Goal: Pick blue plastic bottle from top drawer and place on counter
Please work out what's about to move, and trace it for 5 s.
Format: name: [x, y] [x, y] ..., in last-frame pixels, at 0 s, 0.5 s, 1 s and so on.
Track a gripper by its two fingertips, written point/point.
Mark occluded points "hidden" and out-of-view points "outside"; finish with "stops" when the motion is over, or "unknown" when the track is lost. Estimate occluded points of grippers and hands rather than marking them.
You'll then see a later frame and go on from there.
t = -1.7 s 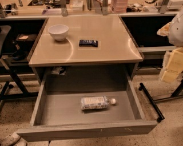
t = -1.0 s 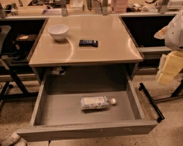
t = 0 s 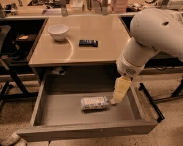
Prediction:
clear plastic bottle with blue and white label: [97, 103] [97, 103] [97, 103] [97, 103] [97, 103] [97, 103] [97, 103] [97, 103] [97, 104] [97, 105] [100, 99]
robot gripper with yellow fingers: [115, 102]/[118, 64] [113, 104]/[115, 68] [104, 109]/[107, 78] [97, 112]/[101, 84] [95, 114]/[99, 86] [94, 116]/[98, 88] [92, 120]/[96, 93] [92, 119]/[96, 95] [92, 115]/[95, 98] [92, 112]/[95, 99] [95, 107]/[98, 93]

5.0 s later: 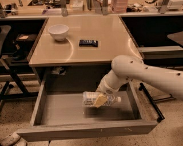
clear plastic bottle with blue and white label: [100, 99] [109, 87] [115, 77] [121, 68] [125, 57] [127, 47] [125, 42] [123, 40] [121, 42] [116, 44] [116, 44]
robot gripper with yellow fingers: [95, 107]/[98, 93] [103, 94]/[106, 81] [110, 84]/[112, 71] [116, 75]/[118, 62] [119, 64]/[122, 51] [120, 53]/[123, 41] [118, 48]/[121, 37] [116, 46]/[119, 35] [115, 47]/[118, 36] [111, 49]/[114, 39] [110, 49]/[114, 39]

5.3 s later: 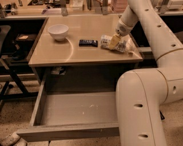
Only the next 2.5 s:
robot gripper with yellow fingers: [110, 49]/[114, 39] [110, 49]/[114, 37] [109, 50]/[115, 35] [108, 50]/[116, 31] [117, 41]/[126, 21] [127, 32]/[136, 12]

